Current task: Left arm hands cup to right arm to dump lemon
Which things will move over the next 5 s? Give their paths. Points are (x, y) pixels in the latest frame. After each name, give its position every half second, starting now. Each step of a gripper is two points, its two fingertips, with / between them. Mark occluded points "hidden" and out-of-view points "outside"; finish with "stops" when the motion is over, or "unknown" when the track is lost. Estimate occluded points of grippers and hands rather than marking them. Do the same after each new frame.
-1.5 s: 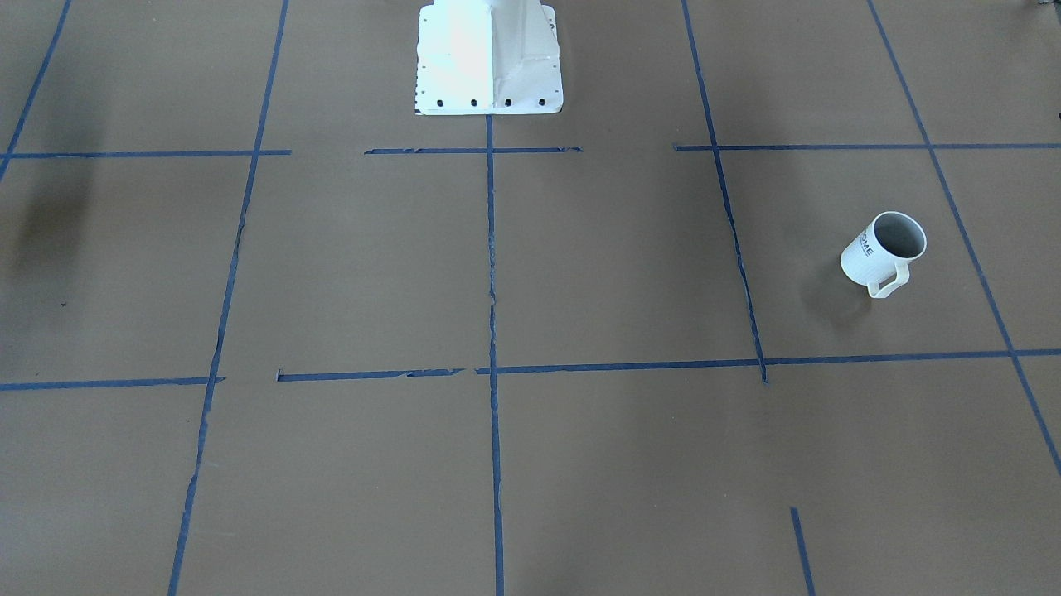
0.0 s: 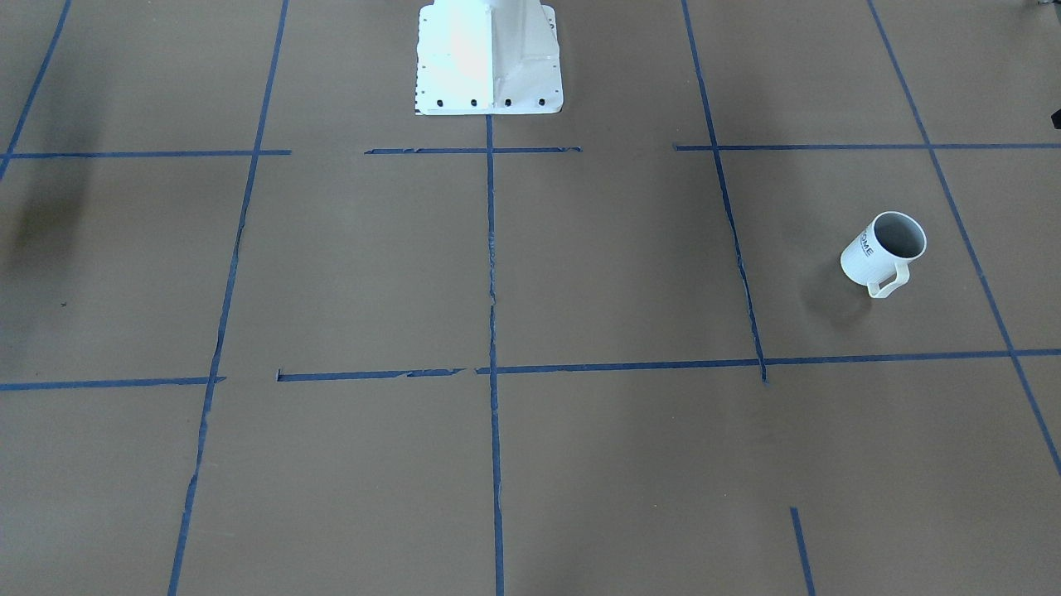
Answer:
white mug: (882, 253) (882, 253) (882, 253) (882, 253) (882, 253) (878, 255) (864, 261) (741, 289) (589, 277) (472, 276) (395, 277)
yellow-green lemon slice: hidden hidden hidden hidden hidden hidden hidden hidden hidden (421, 270) (396, 272)
robot's left gripper: outside/(1057, 125) outside/(1051, 126) outside/(1022, 143) (1006, 205)/(948, 194) (949, 239)/(897, 230) (925, 243)/(884, 237) (887, 264)/(884, 264) (779, 287)/(777, 287) (601, 252)/(598, 252) (482, 248)/(479, 249) (413, 252)/(410, 254)
robot's right gripper: outside outside outside outside outside outside outside outside (95, 275)/(6, 306) (230, 268)/(148, 301) (320, 251)/(240, 280)

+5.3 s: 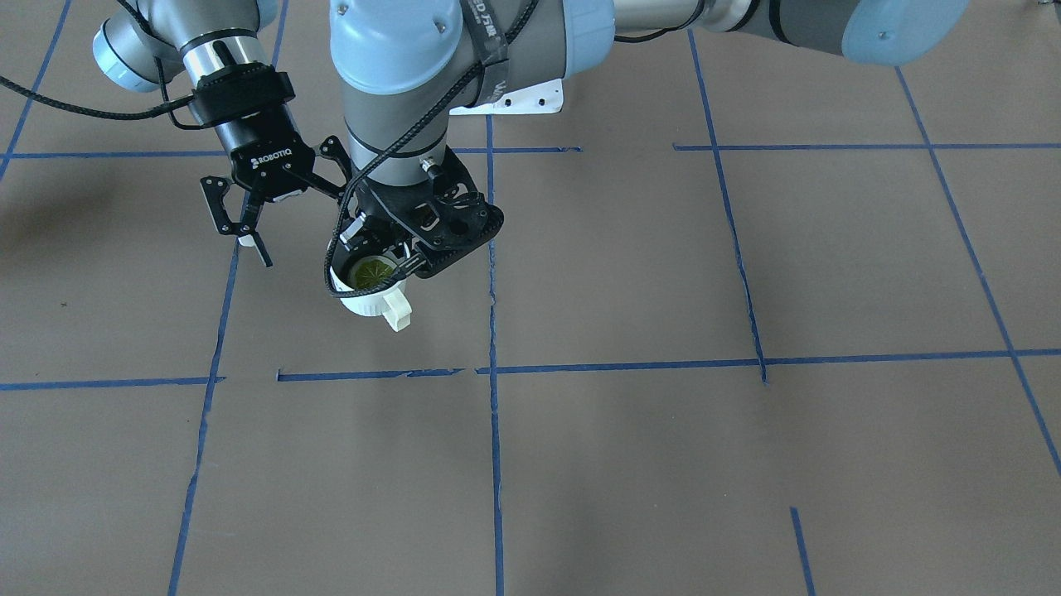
white mug: (370, 280) (360, 265) (350, 251) (342, 239) (337, 230) (330, 226) (323, 222) (223, 225) hidden hidden hidden
yellow-green lemon slice: (371, 273) (361, 258) (350, 243) (342, 230) (336, 220) (330, 221) (324, 222) (230, 227) hidden hidden hidden
robot's left gripper: (401, 251)/(398, 252) (391, 242)/(389, 243) (380, 220)/(377, 222) (375, 208)/(372, 210) (370, 200)/(367, 201) (372, 184)/(362, 189) (394, 146)/(327, 170) (465, 146)/(388, 169) (489, 141)/(414, 161) (487, 137)/(411, 156) (484, 129)/(407, 146)
robot's right gripper: (347, 238)/(270, 267) (374, 225)/(301, 253) (378, 222)/(307, 250) (377, 224)/(306, 252) (375, 226)/(303, 253) (368, 232)/(302, 255) (361, 235)/(295, 257) (278, 246)/(206, 262) (124, 243)/(55, 254) outside outside

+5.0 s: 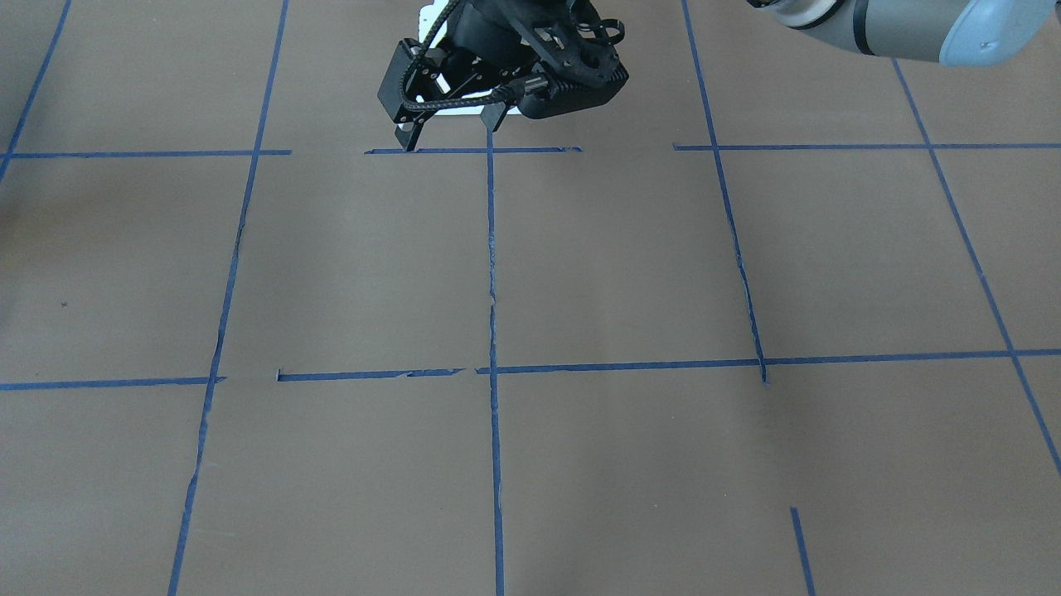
white mug: hidden hidden hidden hidden hidden hidden hidden hidden hidden (119, 330) (278, 300)
robot's left gripper: (484, 129)/(407, 146) (484, 126)/(406, 142) (483, 117)/(404, 131) (482, 115)/(402, 129) (483, 117)/(403, 130) (484, 119)/(404, 133) (488, 128)/(409, 142) (491, 138)/(412, 153) (490, 164)/(410, 182) (473, 199)/(388, 219) (480, 202)/(394, 219)
robot's right gripper: outside outside outside outside outside outside outside outside outside (181, 340)/(133, 364) (357, 313)/(295, 333)

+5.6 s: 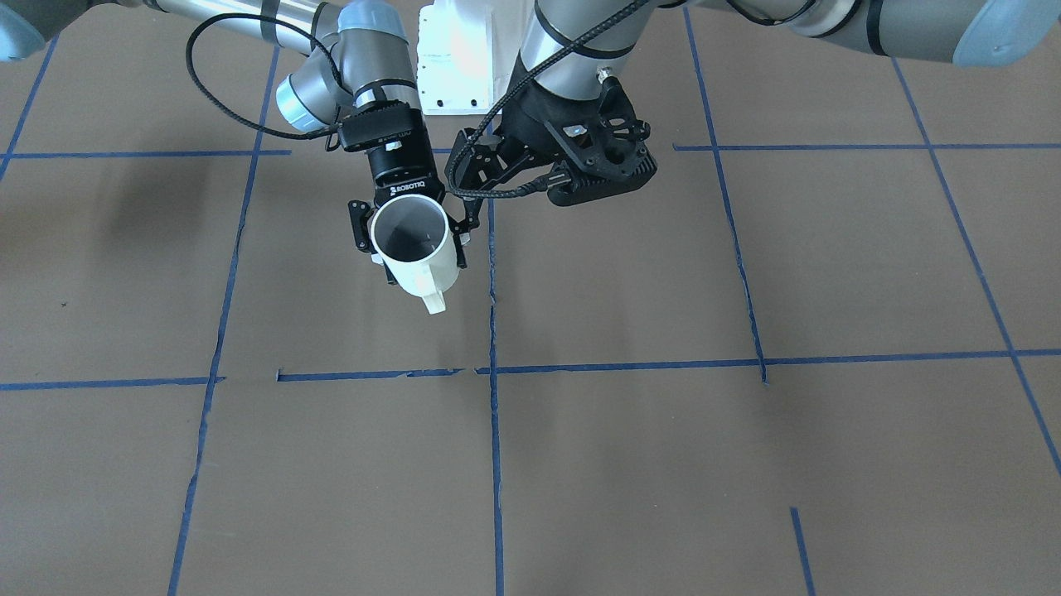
white mug: (416, 248) (425, 242) (435, 235) (440, 229) (441, 225) (443, 220) (437, 214) (550, 206) (678, 198) (778, 209) (864, 229)
robot's left gripper: (547, 194)/(472, 210) (528, 184)/(456, 200) (510, 179)/(446, 191) (497, 188)/(440, 199) (494, 201)/(448, 212) (476, 210)/(470, 211) (473, 200)/(468, 201) (566, 192)/(562, 193) (710, 185)/(707, 184) (838, 216)/(835, 215) (896, 226)/(893, 225)
robot's right gripper: (457, 271)/(393, 286) (476, 257)/(411, 268) (475, 256)/(410, 266) (473, 250)/(409, 259) (474, 244)/(409, 254) (477, 240)/(411, 250) (461, 247)/(391, 256) (445, 258)/(377, 268) (346, 290)/(271, 307) (179, 300)/(95, 326) (42, 282)/outside

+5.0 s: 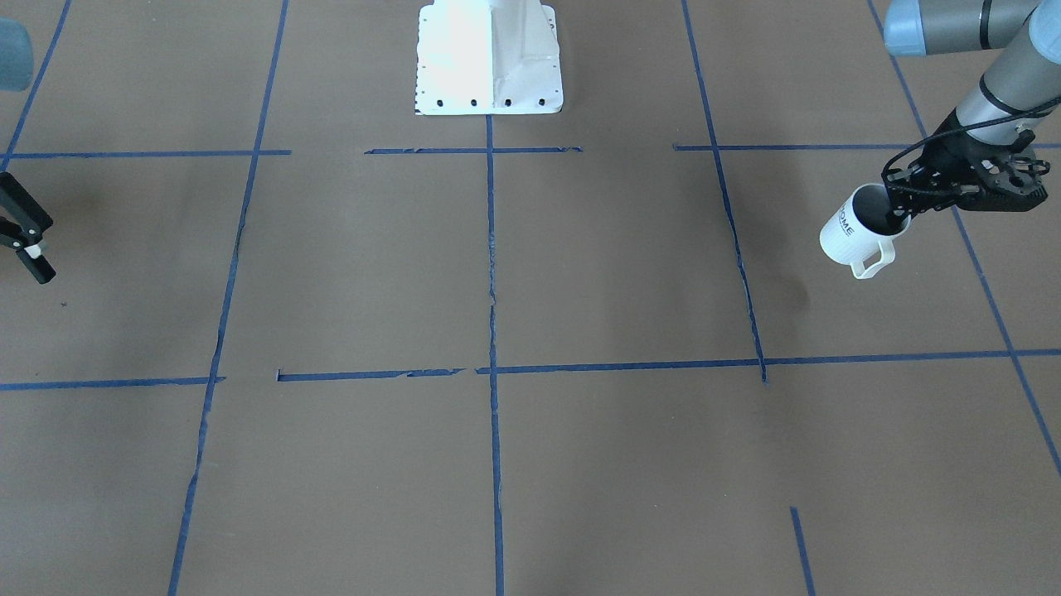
white mug: (864, 228) (864, 237) (864, 246) stops
robot's left gripper: (896, 225)/(893, 225) (904, 244)/(901, 244) (906, 238)/(890, 236) (1015, 225)/(963, 215) outside/(1048, 178) outside/(1052, 145) outside outside outside outside outside
robot's right gripper: (42, 282)/outside (35, 278)/outside outside outside outside outside outside outside outside outside outside

